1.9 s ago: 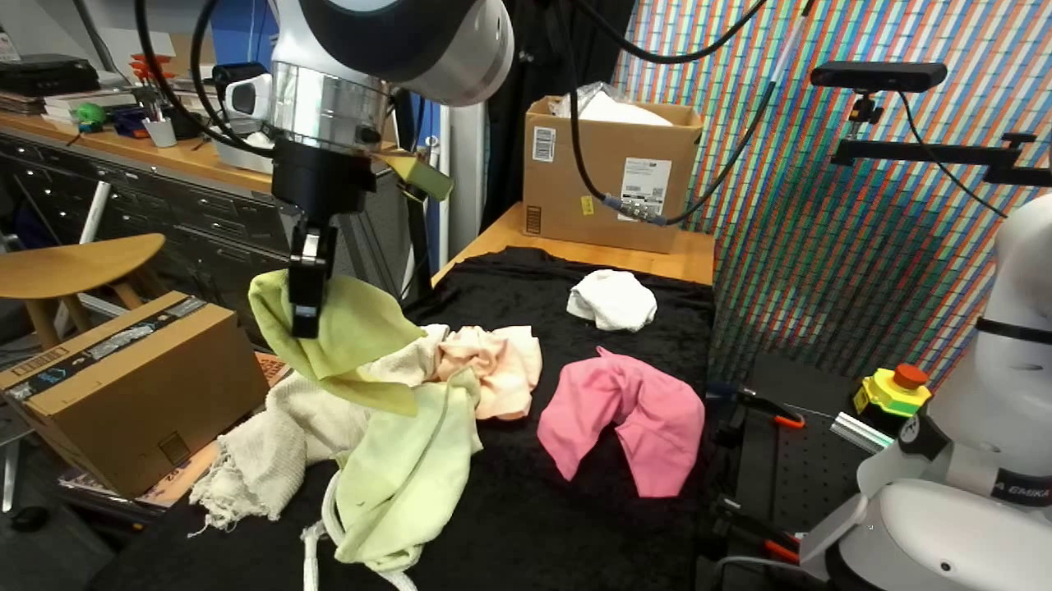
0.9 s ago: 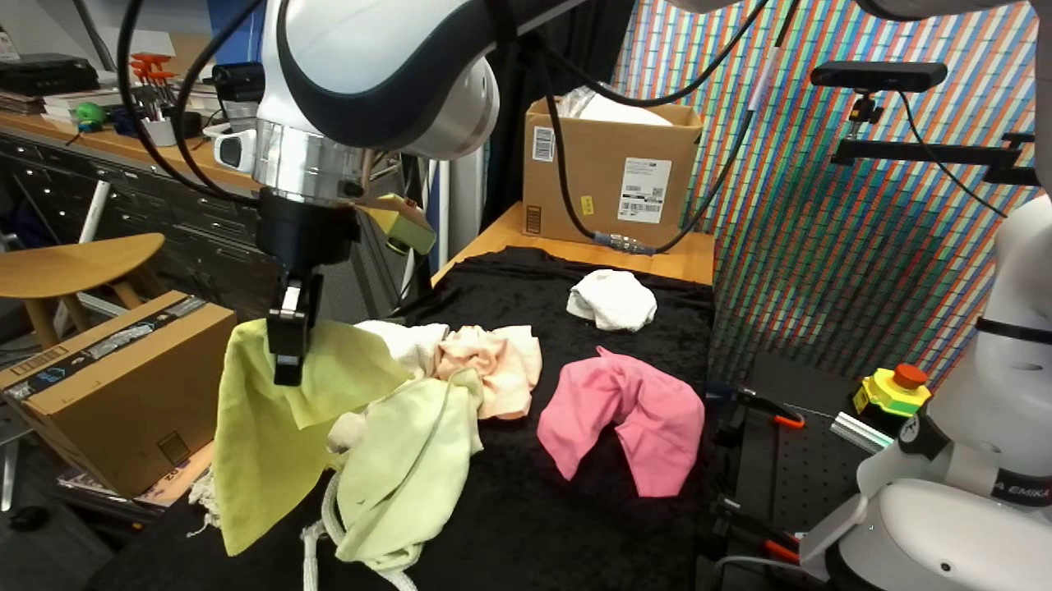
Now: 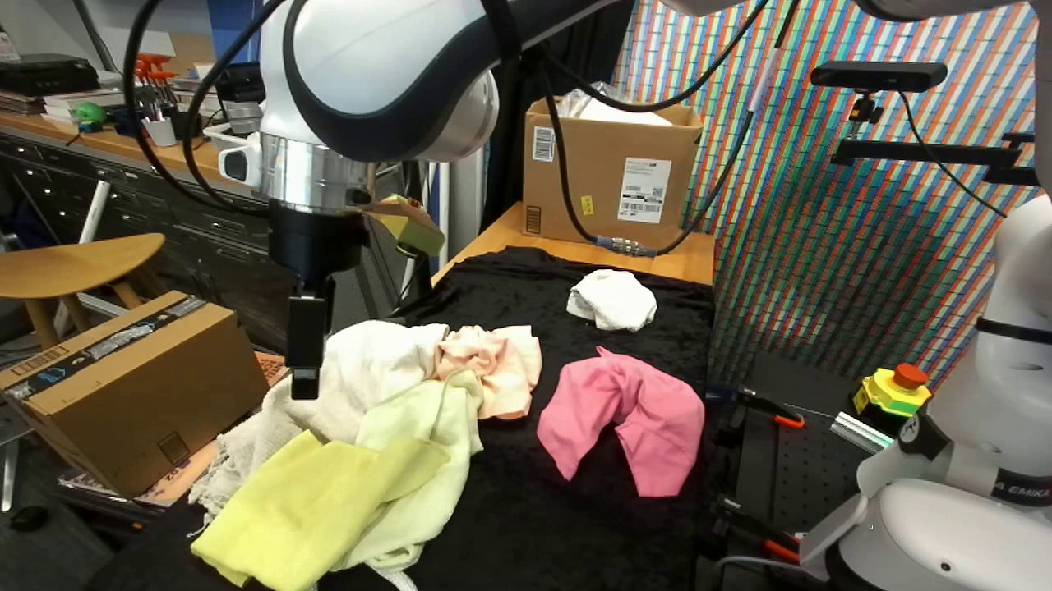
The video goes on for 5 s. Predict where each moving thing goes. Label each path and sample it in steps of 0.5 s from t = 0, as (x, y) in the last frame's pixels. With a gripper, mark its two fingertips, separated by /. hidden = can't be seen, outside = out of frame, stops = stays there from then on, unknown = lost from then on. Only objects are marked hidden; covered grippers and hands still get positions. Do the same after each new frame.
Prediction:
gripper: (315, 351)/(308, 394) (397, 327)/(396, 361) (461, 294)/(457, 320) (513, 269)/(503, 289) (552, 261)/(537, 278) (579, 268)/(559, 284) (596, 276)/(572, 293) (606, 277)/(579, 294) (613, 277)/(585, 295) (614, 278)/(585, 297) (610, 288)/(593, 300)

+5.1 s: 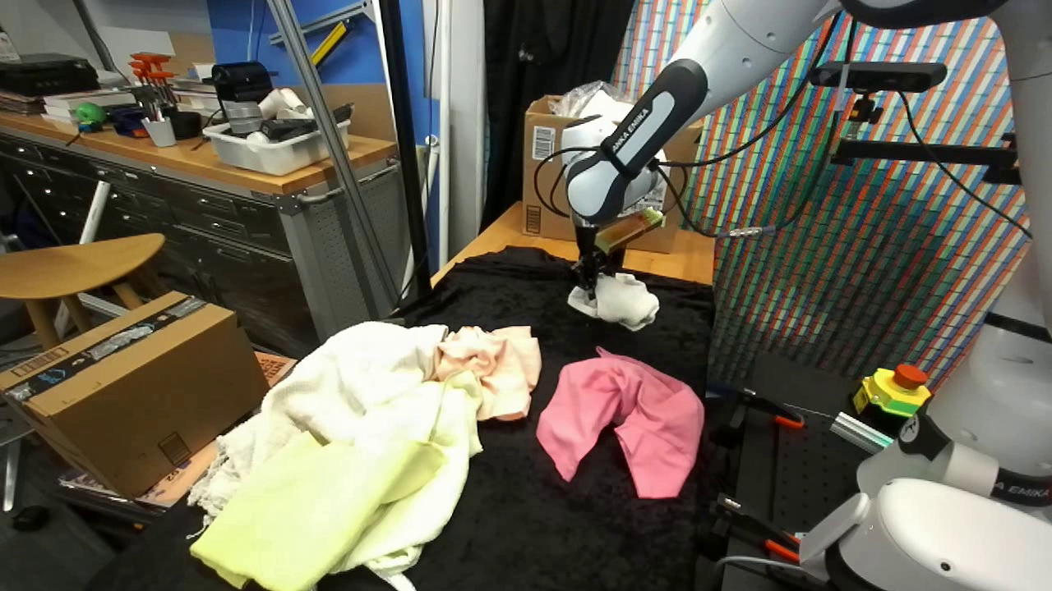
small white cloth: (616, 300) (608, 298) (580, 283) (538, 275) (482, 280) (433, 294) (396, 322) (369, 350) (363, 380) stops
gripper: (608, 291)/(595, 299) (595, 290)/(593, 292) (567, 266)/(565, 268) (526, 257)/(524, 259) (463, 260)/(462, 263) (413, 271)/(412, 274) (371, 307)/(370, 311) (348, 321)/(346, 325) (351, 304)/(340, 332) (401, 286)/(390, 325) (473, 269)/(464, 302)

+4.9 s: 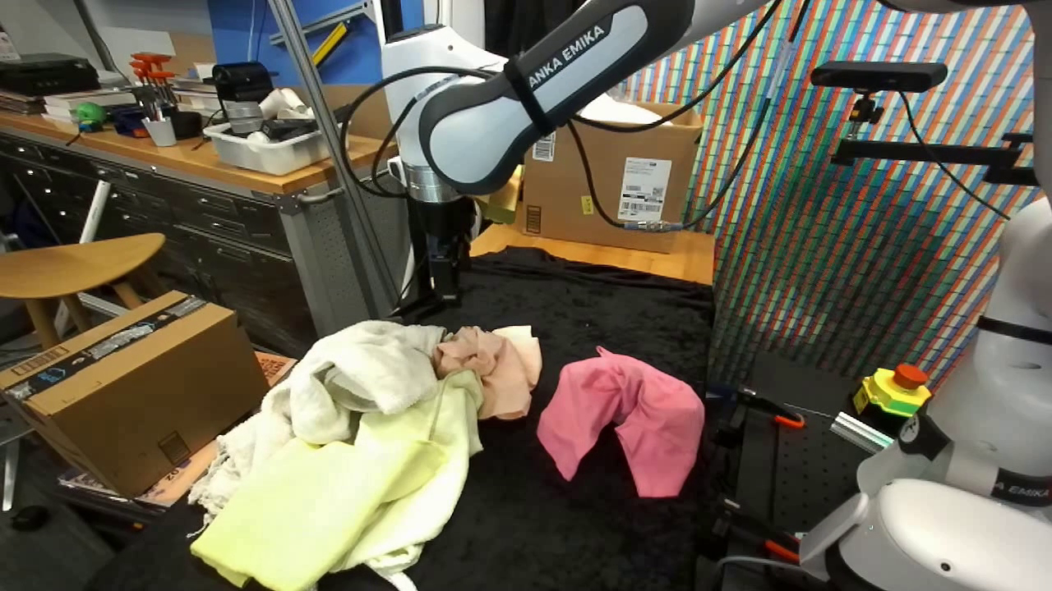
pink cloth: (623, 415) (623, 415) (623, 415) (623, 415) (623, 415) (623, 415) (623, 415) (623, 419) (625, 419) (613, 406) (591, 381)
gripper: (464, 270)/(455, 304) (520, 272)/(507, 303) (581, 294)/(567, 322) (619, 312)/(607, 339) (618, 321)/(605, 346) (614, 338)/(602, 365) (611, 355)/(601, 384) (612, 369)/(604, 400) (609, 381)/(605, 401) (603, 386)/(603, 389) (571, 344)/(571, 347)

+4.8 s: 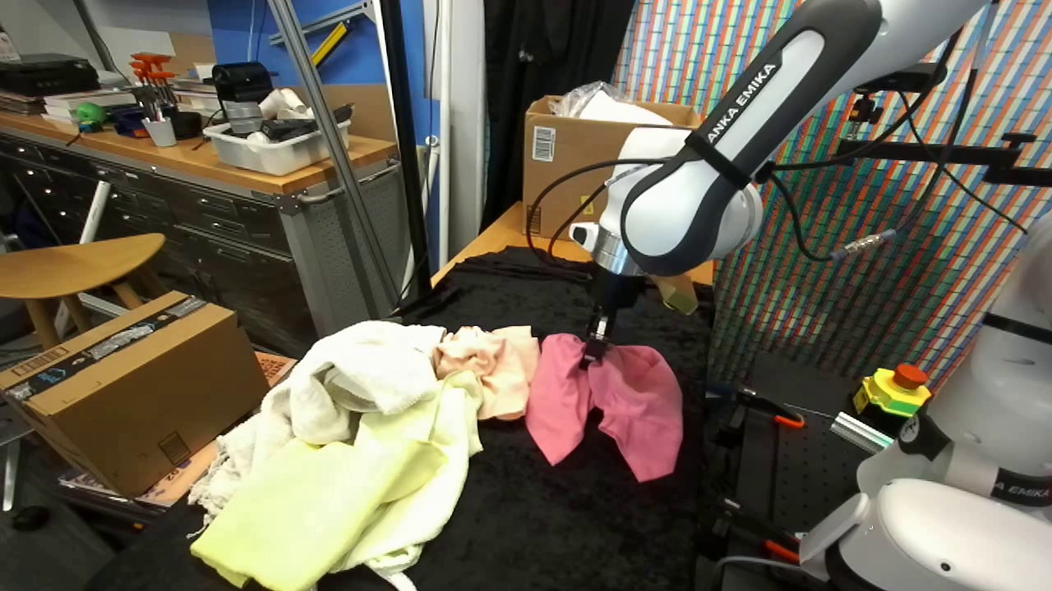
pink cloth: (607, 399) (567, 355) (517, 338) (464, 325) (412, 347) (365, 385) (338, 417) (355, 426) (357, 428) (349, 436) (347, 438)
gripper: (586, 364)/(586, 367) (549, 319)/(548, 322) (504, 292)/(504, 295) (449, 278)/(448, 281) (391, 293)/(390, 297) (328, 341)/(326, 345) (305, 381)/(303, 386) (340, 394)/(338, 399) (345, 364)/(328, 397) (352, 295)/(323, 336) (436, 265)/(414, 296)

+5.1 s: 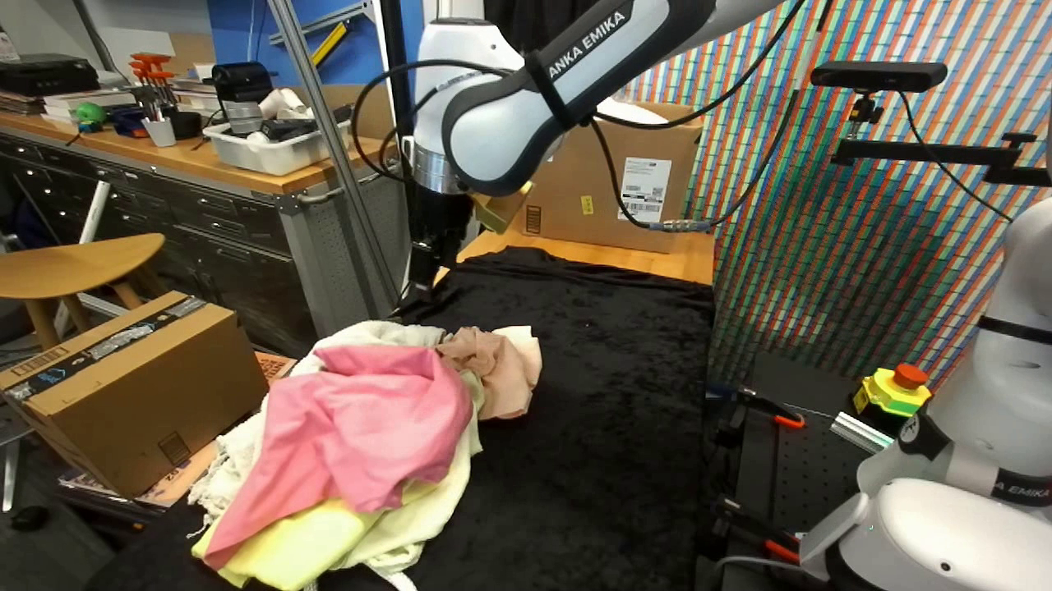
gripper: (449, 267)/(427, 297) (503, 287)/(485, 315) (514, 303)/(497, 331) (534, 315)/(533, 339) (531, 320)/(535, 344) (505, 318)/(507, 347) (496, 325)/(497, 357) (490, 327)/(490, 362) (493, 344)/(493, 367) (496, 357)/(496, 360) (503, 345)/(503, 347)

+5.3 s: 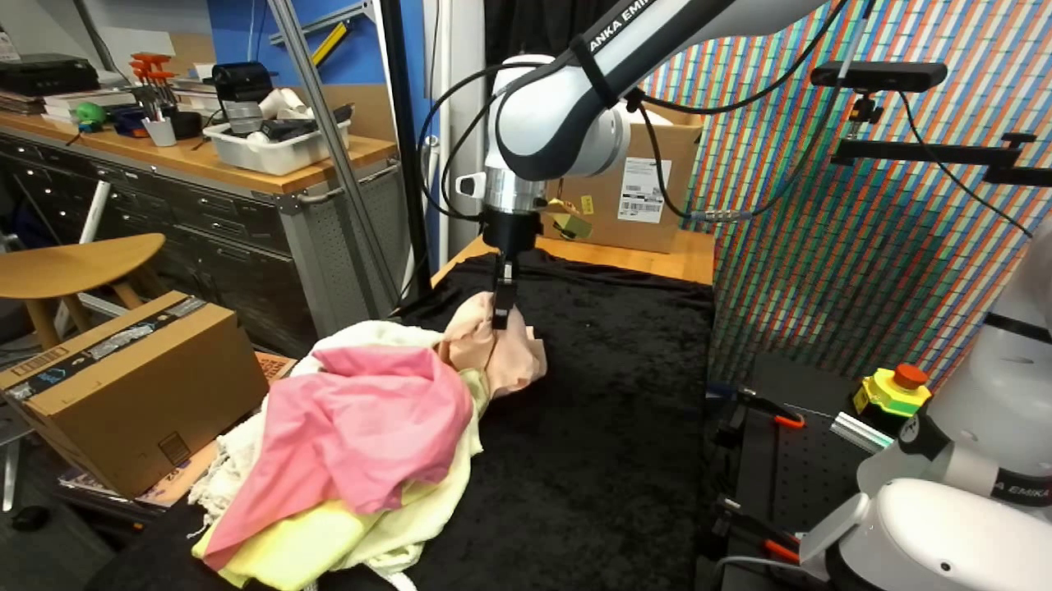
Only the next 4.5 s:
peach printed shirt: (493, 348) (479, 323) (466, 296) (451, 277) (416, 279) (381, 310) (376, 355) (384, 382) (381, 387) (379, 393)
gripper: (499, 325)/(500, 327) (478, 287)/(478, 288) (462, 234)/(462, 235) (446, 196)/(446, 197) (413, 194)/(413, 195) (356, 245)/(356, 247) (350, 335)/(349, 338) (369, 419)/(368, 421) (372, 439)/(372, 442) (368, 385)/(364, 415)

